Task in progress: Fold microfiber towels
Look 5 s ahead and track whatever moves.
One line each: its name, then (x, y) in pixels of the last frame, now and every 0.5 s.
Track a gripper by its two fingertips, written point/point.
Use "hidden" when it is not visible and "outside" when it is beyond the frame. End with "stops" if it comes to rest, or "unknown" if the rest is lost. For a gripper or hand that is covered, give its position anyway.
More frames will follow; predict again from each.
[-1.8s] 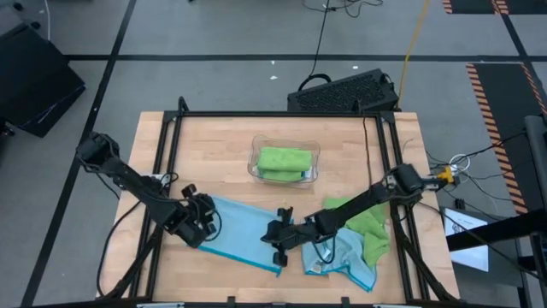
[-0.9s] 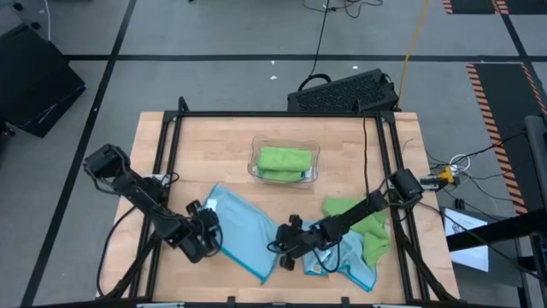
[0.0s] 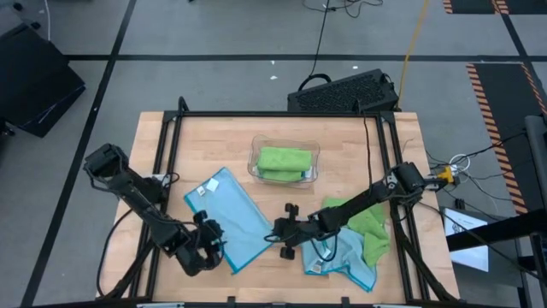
robot's left gripper: (223, 231)/(226, 241) (216, 221)/(219, 230) (221, 238)/(221, 249) (221, 271)/(217, 284) (219, 261)/(216, 276) (220, 259)/(219, 264) (220, 255)/(220, 255) (223, 258)/(223, 258) stops
robot's right gripper: (272, 232)/(272, 231) (273, 245)/(273, 244) (267, 250)/(267, 249) (269, 251)/(269, 250) (269, 252)/(269, 251) (267, 252)/(267, 251) (255, 256)/(255, 252) (234, 263)/(234, 251) (231, 263)/(230, 253) (229, 261)/(229, 252) (229, 257)/(229, 255)

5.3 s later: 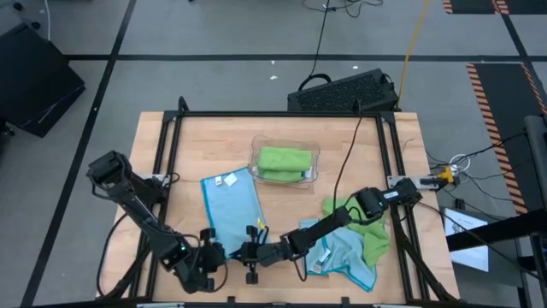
robot's right gripper: (229, 255)/(229, 254) (228, 253)/(228, 253) (228, 253)/(228, 253) (228, 254)/(228, 253) (251, 257)/(250, 247) (272, 262)/(270, 254) (273, 262)/(269, 253) (273, 260)/(268, 252) (270, 262)/(265, 254) (272, 257)/(268, 251) (270, 256)/(270, 256)

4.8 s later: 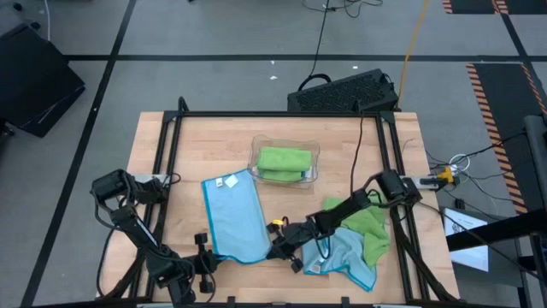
light blue microfiber towel: (237, 219) (240, 227) (244, 234) (248, 242) stops
robot's left gripper: (226, 257)/(226, 257) (230, 278)/(230, 278) (228, 295)/(228, 296) (223, 247)/(223, 248) (223, 236)/(223, 237) (226, 251)/(226, 251) (221, 240)/(221, 240) (221, 235)/(222, 236) (218, 228)/(221, 235) (230, 223)/(233, 230) (225, 230)/(226, 233)
robot's right gripper: (270, 252)/(269, 252) (271, 266)/(271, 266) (271, 274)/(271, 274) (264, 220)/(264, 220) (265, 212)/(265, 212) (263, 217)/(263, 217) (263, 217)/(263, 217) (262, 213)/(262, 212) (262, 212)/(263, 204) (260, 227)/(260, 220) (253, 223)/(253, 223)

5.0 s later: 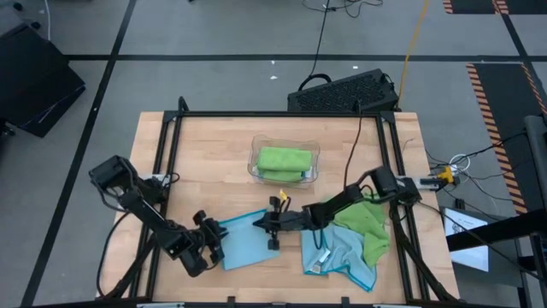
light blue microfiber towel: (248, 240) (246, 240) (246, 240) (245, 230) (240, 228) stops
robot's left gripper: (225, 230)/(226, 233) (225, 236)/(225, 237) (220, 244)/(220, 244) (218, 223)/(218, 224) (230, 238)/(230, 241) (243, 247)/(243, 260) (221, 247)/(221, 261) (211, 241)/(212, 254) (214, 240)/(213, 251) (213, 245)/(213, 245) (213, 245)/(213, 245)
robot's right gripper: (253, 223)/(253, 223) (250, 219)/(250, 219) (254, 221)/(254, 221) (261, 237)/(261, 237) (271, 230)/(271, 229) (273, 235)/(273, 235) (269, 253)/(268, 245) (265, 257)/(264, 246) stops

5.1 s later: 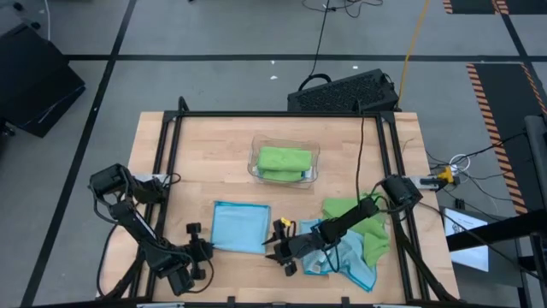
light blue microfiber towel: (241, 227) (241, 228) (242, 235) (242, 245) (242, 254) (241, 251) (241, 248) (241, 245) (241, 242) stops
robot's left gripper: (213, 245)/(213, 245) (214, 245)/(214, 245) (216, 253)/(216, 254) (217, 269)/(217, 269) (217, 276)/(217, 277) (218, 254)/(218, 255) (216, 249)/(216, 250) (214, 243)/(214, 243) (212, 239)/(214, 246) (223, 241)/(224, 247) (213, 241)/(214, 243)
robot's right gripper: (265, 256)/(262, 245) (262, 255)/(260, 246) (262, 253)/(261, 252) (265, 266)/(265, 266) (266, 270)/(265, 270) (261, 249)/(261, 249) (261, 235)/(261, 234) (260, 231)/(260, 230) (260, 222)/(262, 212) (254, 230)/(254, 225) (255, 227)/(255, 226)

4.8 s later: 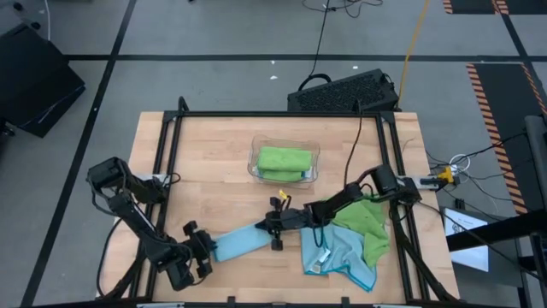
robot's left gripper: (216, 243)/(217, 246) (214, 238)/(214, 240) (236, 244)/(236, 254) (239, 239)/(242, 254) (237, 239)/(238, 248) (238, 236)/(238, 237) (240, 238)/(240, 239) (243, 240)/(243, 241) (243, 235)/(244, 242) (247, 234)/(251, 249) (241, 232)/(242, 238)
robot's right gripper: (255, 226)/(255, 225) (255, 230)/(255, 228) (267, 238)/(267, 233) (269, 238)/(269, 233) (270, 239)/(269, 235) (261, 245)/(261, 237) (256, 248)/(256, 232) (251, 245)/(251, 235) (251, 237)/(251, 236) stops

